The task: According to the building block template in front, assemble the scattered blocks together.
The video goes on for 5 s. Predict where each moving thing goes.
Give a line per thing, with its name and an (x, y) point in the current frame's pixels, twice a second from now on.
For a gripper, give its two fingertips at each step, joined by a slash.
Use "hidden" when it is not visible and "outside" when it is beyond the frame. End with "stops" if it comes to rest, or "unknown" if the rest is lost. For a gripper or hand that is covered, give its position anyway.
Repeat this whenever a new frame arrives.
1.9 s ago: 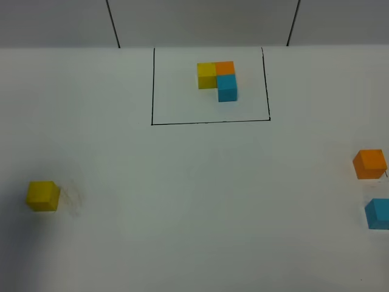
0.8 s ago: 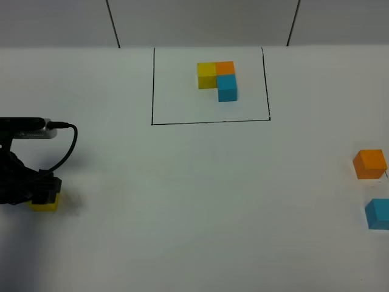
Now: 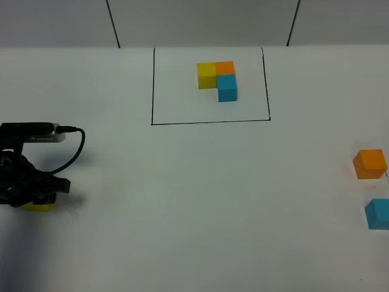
yellow cube: (39, 196) (38, 195) (40, 184) (41, 171) (48, 160) (70, 154) (108, 144) (147, 149) (159, 153) (169, 157) (172, 162)
left gripper: (53, 199)/(21, 201) (52, 199)/(22, 200) (52, 192)/(27, 183) (53, 183)/(33, 164) (58, 176)/(43, 148) (77, 171)/(66, 141) (113, 160)/(106, 132) (151, 164)/(147, 138) (163, 167)/(160, 142) (172, 169)/(169, 145) (175, 174)/(172, 151)

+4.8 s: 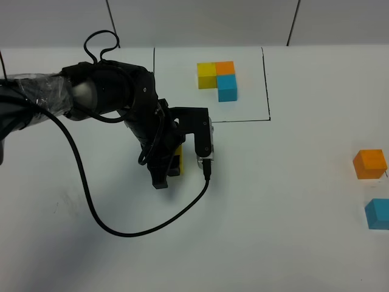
left gripper: (175, 172)/(173, 149) (174, 178)/(172, 154) (174, 179)/(172, 154) (180, 180)/(171, 148) (178, 170)/(169, 137) (174, 157)/(167, 124) (148, 149)/(136, 124) (105, 145)/(84, 134) (62, 141)/(32, 144) outside outside

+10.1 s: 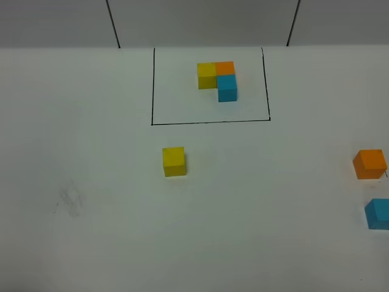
right gripper: outside outside outside outside outside outside outside outside (371, 173)/(388, 163) (361, 172)/(387, 165) (351, 173)/(386, 168)

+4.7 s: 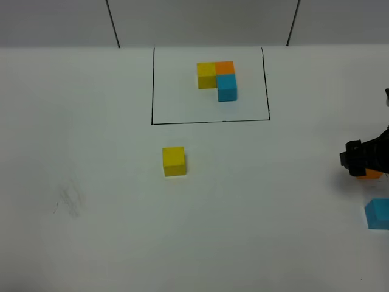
orange cube: (370, 164) (370, 165) (370, 165) hidden hidden hidden hidden (352, 177) (302, 149) (258, 138) (224, 143)
right gripper: (353, 172)/(387, 167) (350, 174)/(385, 169) (347, 176)/(384, 172) (355, 173)/(381, 171) (359, 176)/(384, 173) outside outside (340, 194)/(353, 163) (292, 166)/(300, 135) (251, 154)/(257, 126) (219, 157)/(222, 130)

